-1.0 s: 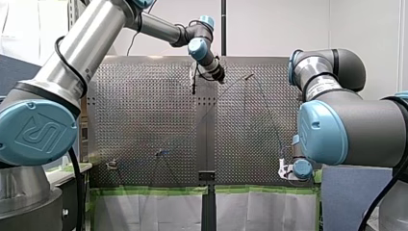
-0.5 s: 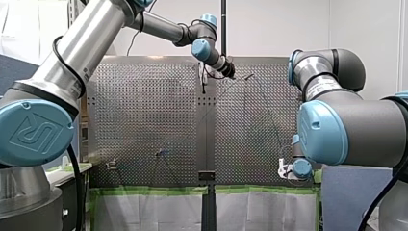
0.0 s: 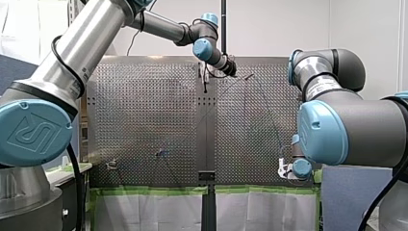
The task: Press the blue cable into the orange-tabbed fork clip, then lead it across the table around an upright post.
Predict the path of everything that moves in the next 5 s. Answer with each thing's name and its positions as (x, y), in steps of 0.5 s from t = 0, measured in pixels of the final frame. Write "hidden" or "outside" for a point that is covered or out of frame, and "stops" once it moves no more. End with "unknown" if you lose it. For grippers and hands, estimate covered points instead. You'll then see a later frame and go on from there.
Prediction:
robot's left gripper: (235, 71) (229, 72) (228, 73) (226, 70) (218, 69) (217, 79) (216, 85) (213, 88) (211, 87) (208, 97) (204, 106)

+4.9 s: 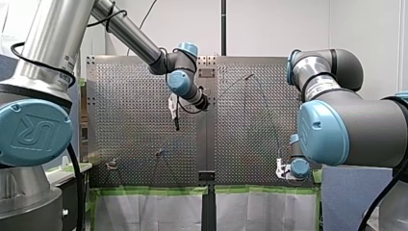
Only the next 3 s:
robot's left gripper: (205, 104) (201, 114) (195, 123) (189, 132) (177, 149) (168, 156) (168, 156)

